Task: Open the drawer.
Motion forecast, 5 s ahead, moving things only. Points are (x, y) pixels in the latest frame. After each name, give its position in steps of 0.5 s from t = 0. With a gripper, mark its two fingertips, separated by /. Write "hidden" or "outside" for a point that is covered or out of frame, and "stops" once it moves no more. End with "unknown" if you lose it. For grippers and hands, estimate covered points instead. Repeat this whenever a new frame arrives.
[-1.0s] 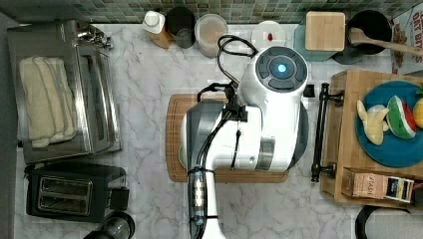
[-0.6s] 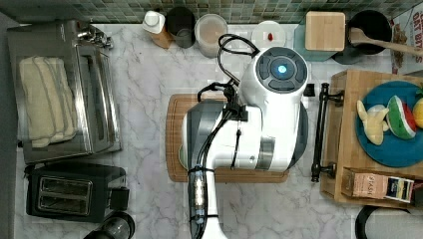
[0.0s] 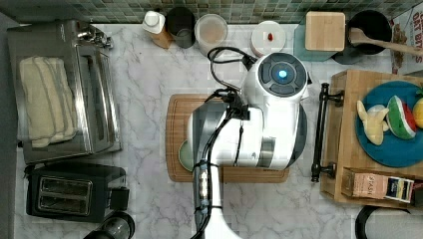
wooden drawer with black handle: (371, 138) (371, 138) (371, 138) (371, 138) (371, 138) (371, 138) (371, 138) (371, 138) (371, 138) (369, 138) (355, 136)
gripper: (265, 117)/(236, 102) (291, 119)/(261, 109) (314, 121)/(283, 114) (334, 131)/(304, 123) (345, 128)/(314, 121) (334, 132)/(306, 125) (336, 127)/(307, 120) (335, 126)/(306, 119) (327, 127)/(300, 120) (323, 129)/(297, 121) (311, 125)/(285, 117)

